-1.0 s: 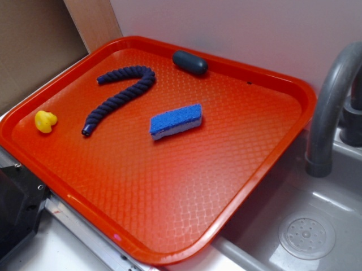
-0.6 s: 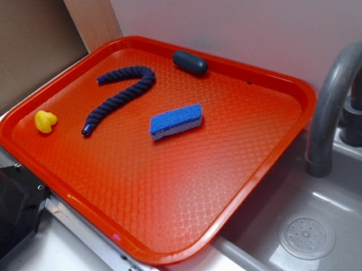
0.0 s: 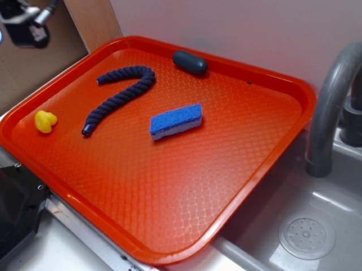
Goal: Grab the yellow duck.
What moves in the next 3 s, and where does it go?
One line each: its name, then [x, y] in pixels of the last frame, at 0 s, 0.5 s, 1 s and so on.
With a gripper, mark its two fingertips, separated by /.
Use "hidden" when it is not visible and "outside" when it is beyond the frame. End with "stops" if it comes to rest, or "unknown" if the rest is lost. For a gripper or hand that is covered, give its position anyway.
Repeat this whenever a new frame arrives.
robot's right gripper: outside/[36, 41] [23, 61]/[61, 65] [22, 84]/[59, 92] [30, 95]/[67, 106] [31, 102]/[66, 115] [34, 111]/[59, 121] [36, 114]/[55, 121]

